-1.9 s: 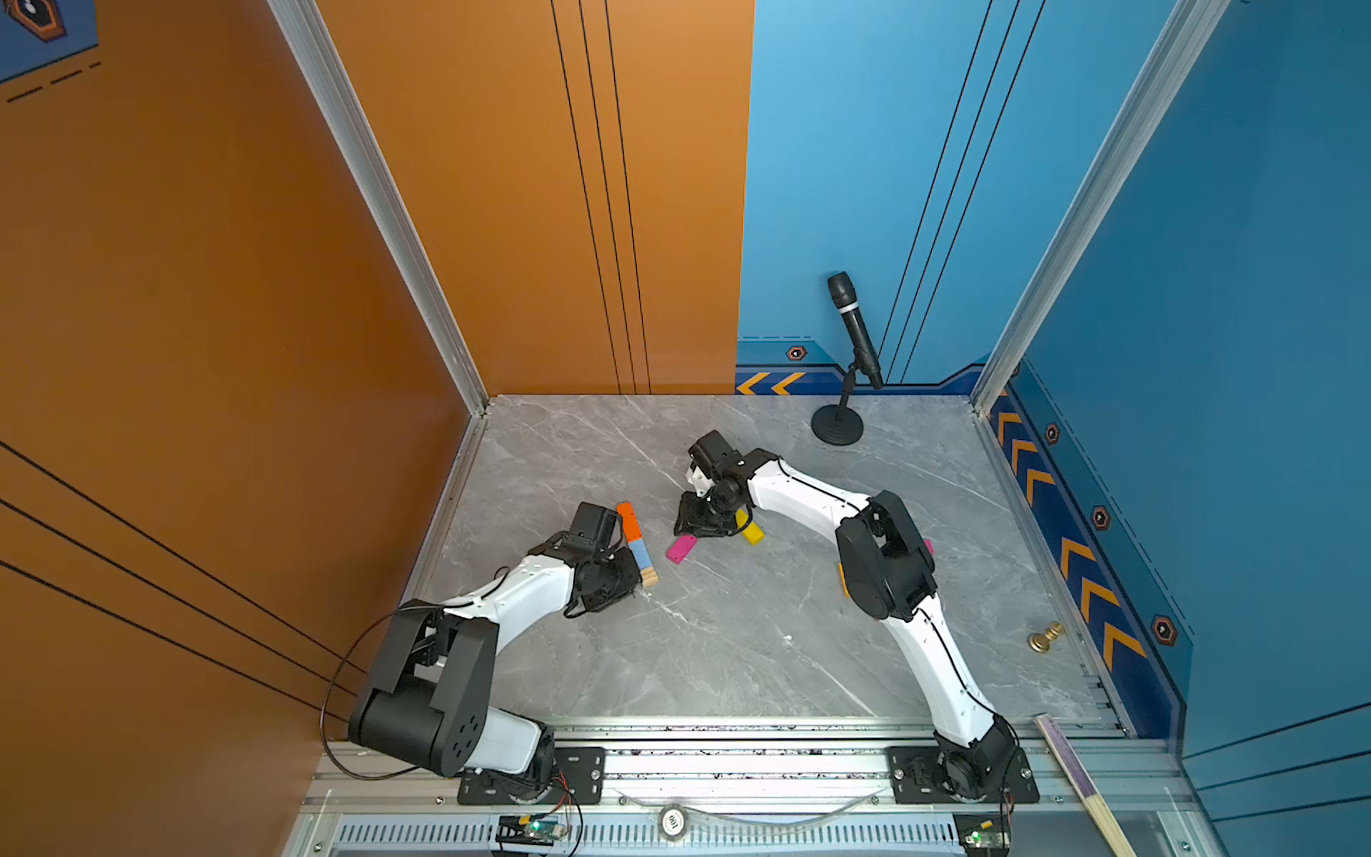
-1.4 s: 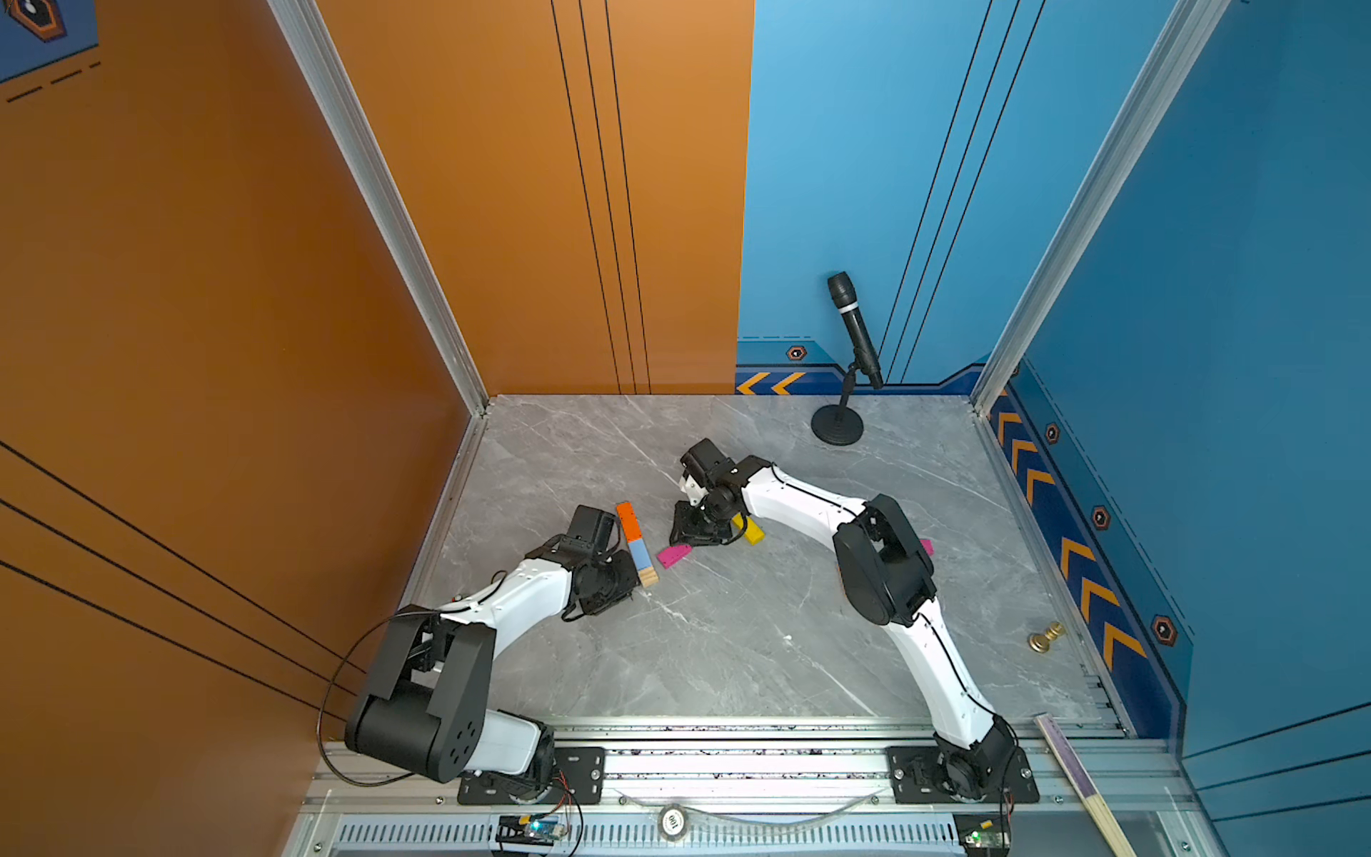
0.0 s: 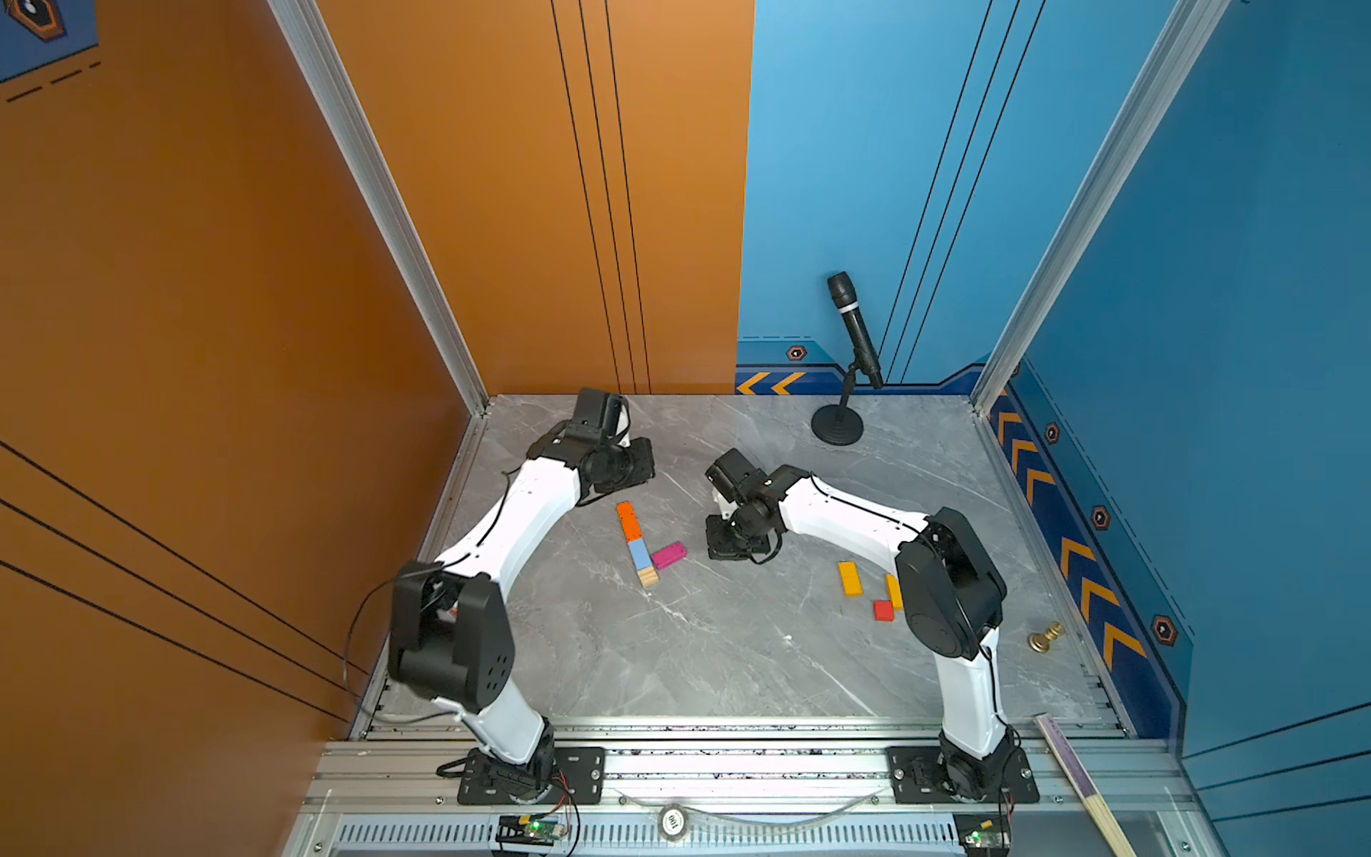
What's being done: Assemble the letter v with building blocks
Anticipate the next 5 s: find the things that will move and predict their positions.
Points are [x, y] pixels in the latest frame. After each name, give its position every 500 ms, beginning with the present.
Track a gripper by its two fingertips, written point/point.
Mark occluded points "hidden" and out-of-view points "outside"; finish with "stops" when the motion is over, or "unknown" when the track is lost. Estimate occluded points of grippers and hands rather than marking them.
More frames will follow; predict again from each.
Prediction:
robot's left gripper: [650, 470]/[651, 470] [668, 514]/[668, 514] [668, 529]/[669, 529] [665, 539]/[665, 539] [666, 545]/[666, 545] [669, 549]/[669, 549] [671, 551]/[672, 551] [683, 504]/[684, 504] [616, 485]/[616, 484] [596, 596]/[605, 590] [623, 590]/[634, 582]
robot's right gripper: [716, 555]/[717, 555] [711, 566]/[712, 566] [699, 560]/[700, 561] [696, 562]/[697, 562] [697, 564]/[698, 565] [696, 565]/[696, 566] [698, 569]/[698, 569] [707, 559]/[708, 559] [692, 525]/[718, 530] [680, 533]/[707, 537] [677, 544]/[698, 546]

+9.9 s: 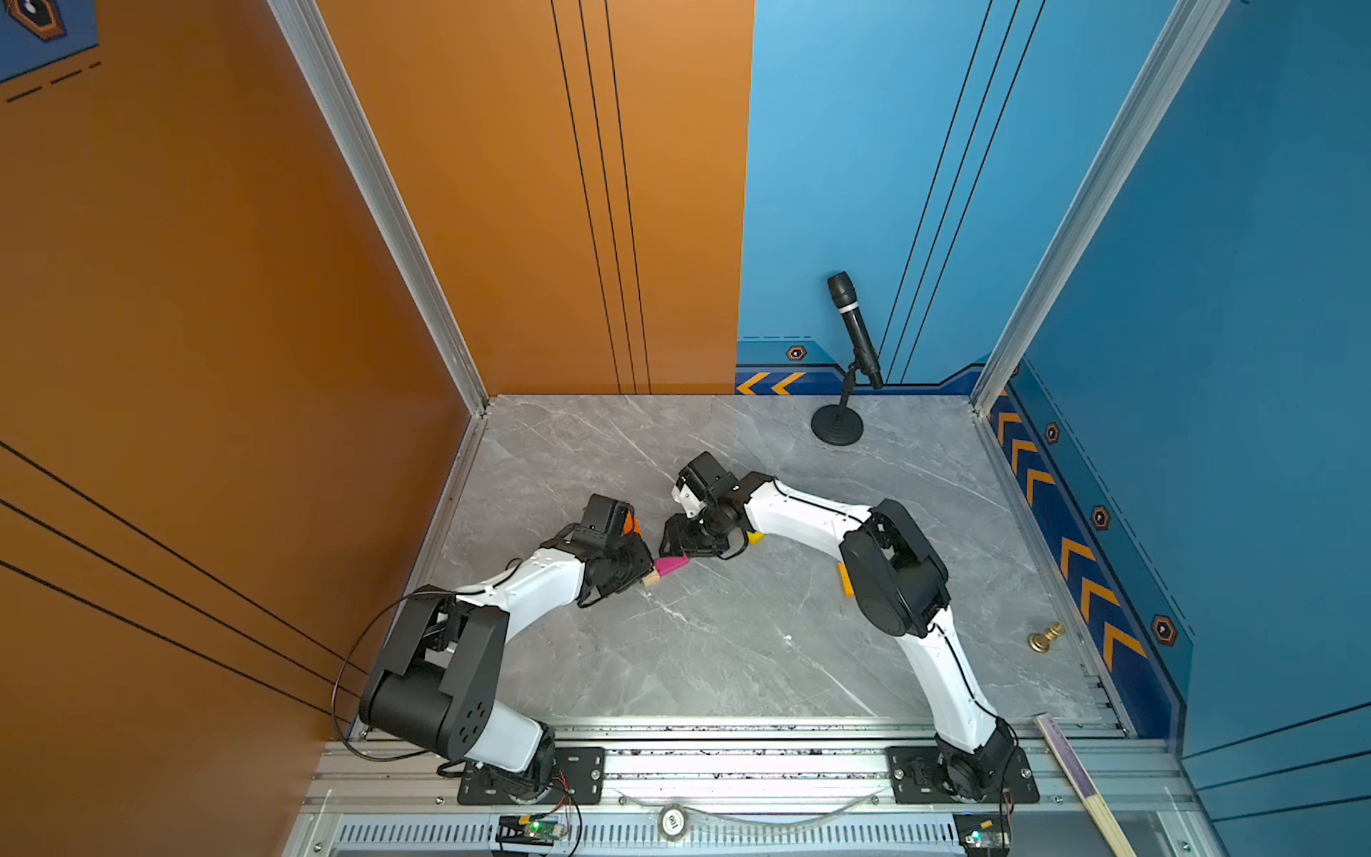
robot's left gripper: [640, 572]/[653, 563] [632, 572]/[642, 566] [621, 570]/[623, 569] [621, 540]/[622, 539] [621, 544]/[622, 544] [621, 545]/[622, 545] [620, 549]/[621, 549] [619, 552]/[620, 551] [678, 472]/[679, 472] [717, 496]/[717, 496] [718, 506]/[718, 506]
robot's right gripper: [662, 553]/[686, 553] [657, 551]/[691, 550] [709, 548]/[722, 549] [758, 498]/[788, 502] [748, 522]/[789, 526] [727, 530]/[759, 533] [696, 537]/[724, 540] [707, 517]/[736, 520] [735, 505]/[752, 510] [743, 520]/[743, 520] [737, 524]/[738, 524]

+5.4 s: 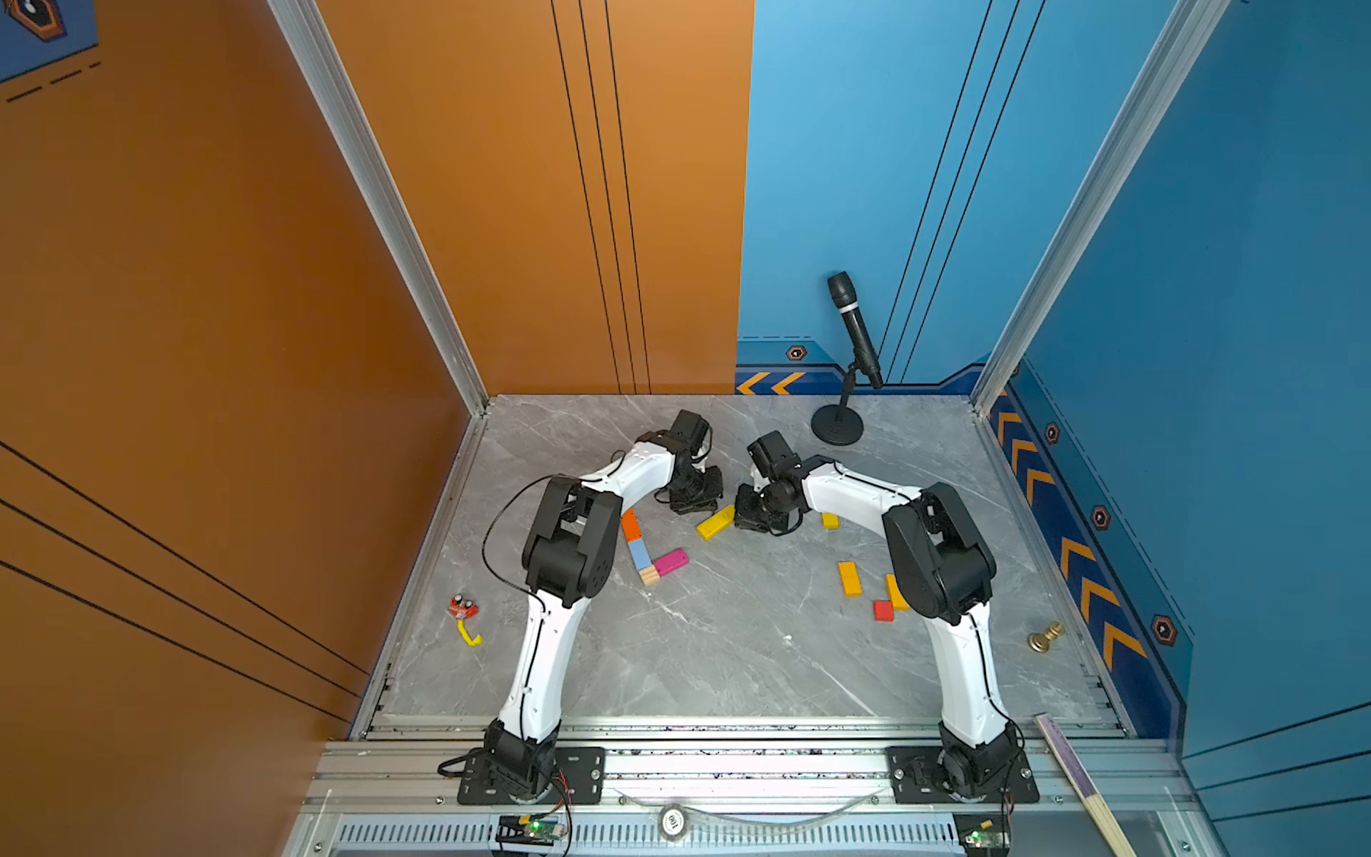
robot's right gripper: [737, 523]/[740, 524] [729, 481]/[750, 488] [716, 494]/[736, 500] [713, 504]/[729, 508] [713, 509]/[728, 513] [715, 512]/[729, 515] [713, 516]/[727, 519] stops

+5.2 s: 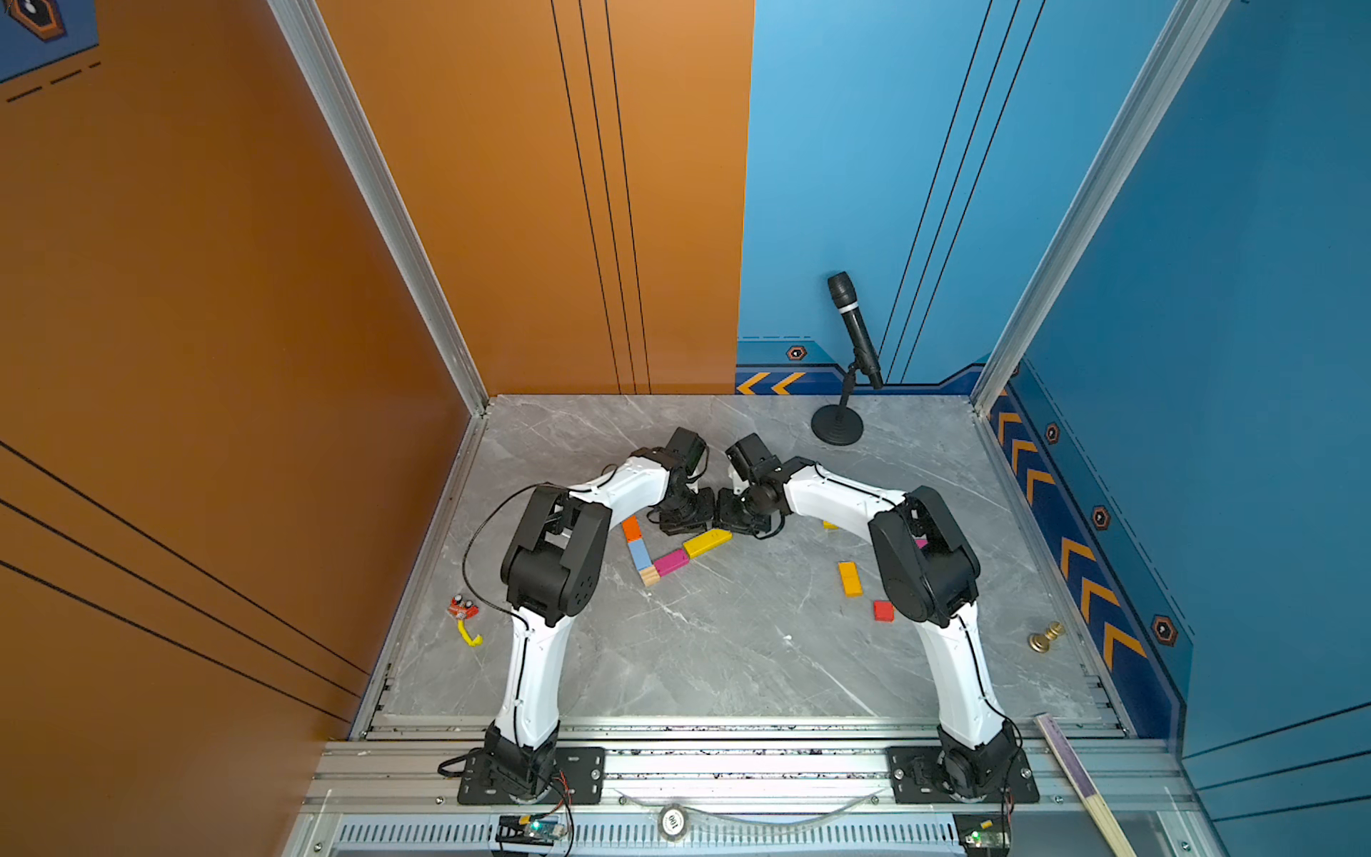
robot's left gripper: [706, 531]/[707, 530] [706, 532]/[707, 532] [706, 532]/[707, 532] [705, 534]/[706, 533] [708, 514]/[709, 514] [669, 449]/[669, 449] [617, 569]/[618, 569] [632, 612]/[632, 611] [649, 593]/[650, 592] stops
robot's right gripper: [714, 525]/[727, 528] [714, 525]/[727, 528] [716, 529]/[725, 531] [712, 528]/[727, 531] [715, 512]/[749, 521] [738, 492]/[758, 498] [740, 533]/[741, 533] stops

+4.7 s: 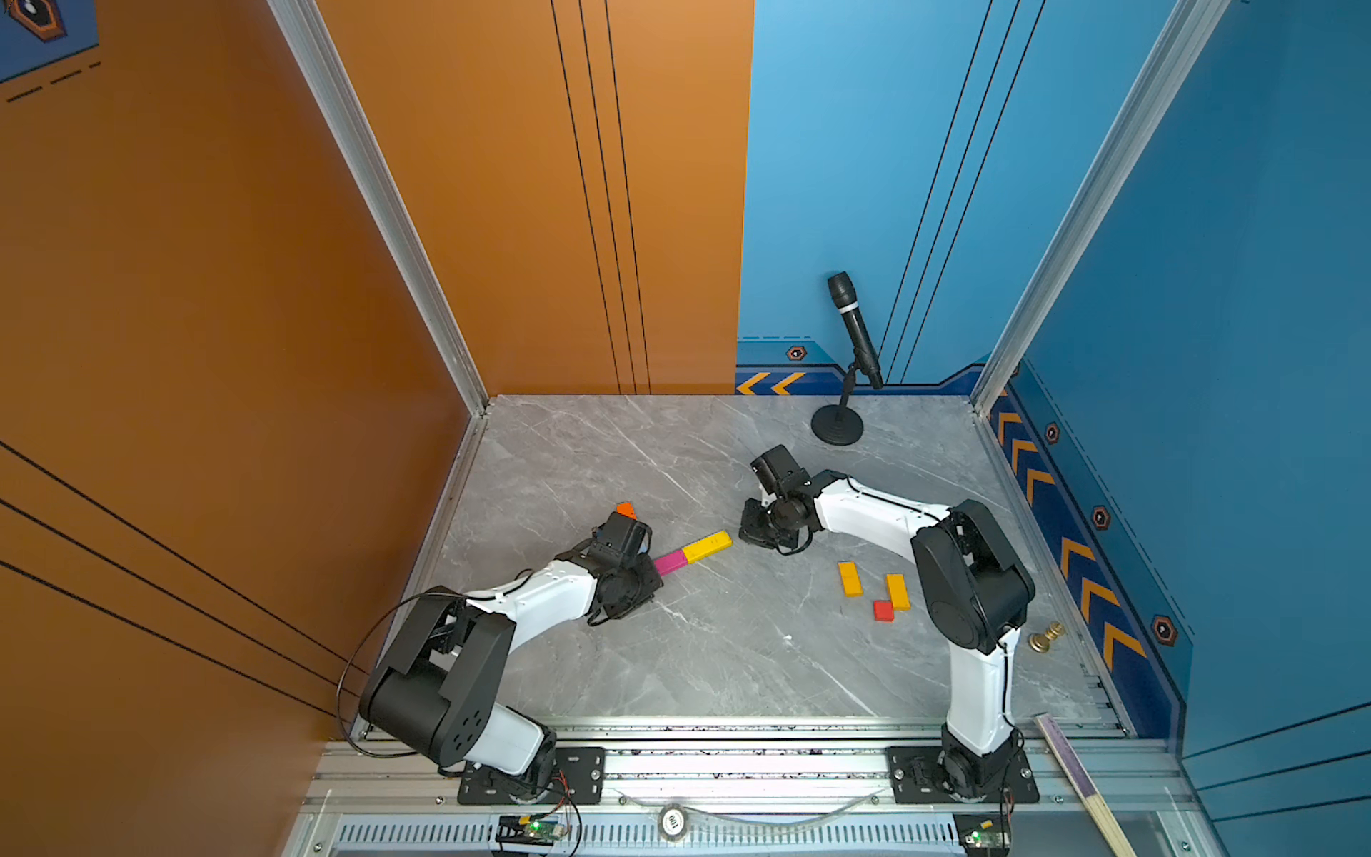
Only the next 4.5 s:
robot's left gripper: [650, 591]/[651, 590] [656, 588]/[656, 587] [643, 573]/[644, 573] [614, 591]/[615, 591] [671, 458]/[672, 458] [733, 452]/[734, 451] [769, 478]/[774, 477] [766, 491]/[772, 491] [760, 487]/[765, 486] [750, 492]/[755, 491]
robot's right gripper: [747, 538]/[747, 538] [746, 541]/[747, 541] [712, 560]/[713, 560] [686, 575]/[687, 575] [806, 464]/[809, 465] [830, 483]/[850, 490] [819, 538]/[858, 545] [821, 549]/[862, 554] [810, 503]/[846, 509] [810, 509]/[828, 510]

